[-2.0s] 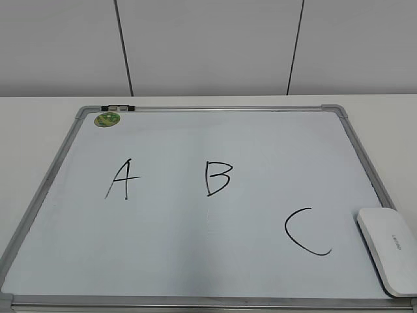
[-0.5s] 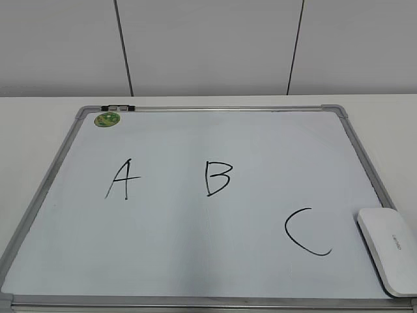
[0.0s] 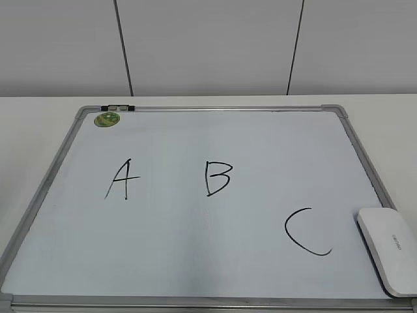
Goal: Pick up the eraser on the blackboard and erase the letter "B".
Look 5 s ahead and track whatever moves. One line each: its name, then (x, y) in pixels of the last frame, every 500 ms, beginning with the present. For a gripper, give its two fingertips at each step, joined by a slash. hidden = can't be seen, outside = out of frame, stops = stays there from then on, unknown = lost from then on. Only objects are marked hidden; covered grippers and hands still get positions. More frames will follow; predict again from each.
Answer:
left gripper: outside outside (19, 160)/(3, 160) (37, 164)/(10, 164) (42, 173)/(19, 173) (47, 178)/(25, 178) (48, 179)/(27, 179) (49, 181)/(29, 181) (49, 182)/(40, 182) stops

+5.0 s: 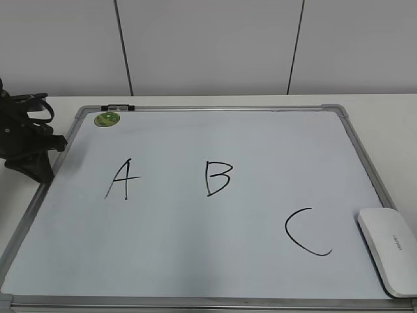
white board eraser: (392, 251) (392, 251) (392, 251) (392, 251) (392, 251) (392, 251) (392, 251) (392, 251) (392, 251) (393, 244) (381, 188)
right gripper: outside outside outside outside (403, 236)/(416, 233) (384, 239)/(416, 235) (377, 248)/(416, 243) (369, 252)/(416, 246) (371, 258)/(416, 251) (371, 251)/(416, 244) (356, 197)/(412, 191)

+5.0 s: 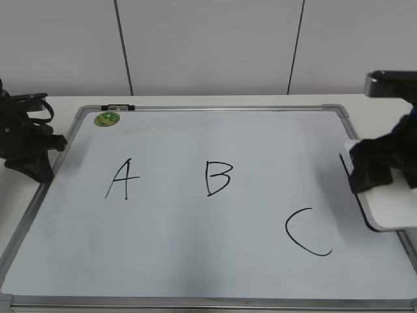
white board eraser: (381, 184) (305, 142) (273, 156) (252, 164) (239, 168) (215, 179) (233, 169) (251, 160) (214, 172) (196, 154) (229, 94)
right gripper: (354, 192)/(412, 187) (283, 148)/(333, 135) (254, 161)/(296, 148) (234, 169)/(272, 158) (223, 174)/(258, 161) (197, 187)/(232, 168) (217, 177)/(250, 159) (236, 168)/(268, 151) (197, 182)/(229, 160) (177, 164)/(211, 141) (210, 102)/(248, 81)

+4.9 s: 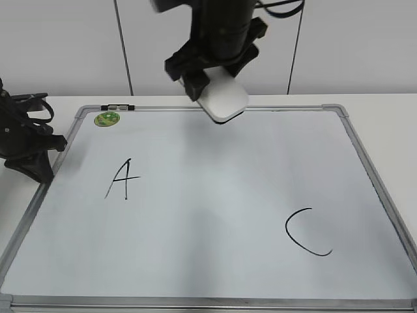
white board eraser: (213, 93) (315, 103) (373, 139) (383, 167) (375, 171) (367, 174) (365, 179) stops
left gripper: (49, 183)/(42, 183) (49, 183)/(42, 183) (49, 183)/(42, 183) (49, 183)/(42, 183) (49, 183)/(42, 183) (49, 183)/(42, 183) (49, 183)/(42, 183) (48, 174)/(41, 174) (42, 130)/(35, 131) (35, 86)/(29, 87) outside
right gripper: (194, 100)/(231, 79) (294, 111)/(339, 92) (351, 144)/(402, 133) (363, 169)/(413, 165) (355, 172)/(402, 170) (346, 175)/(391, 173) (345, 181)/(389, 179) (348, 163)/(388, 164) (374, 119)/(400, 119) (399, 74)/(413, 74) outside

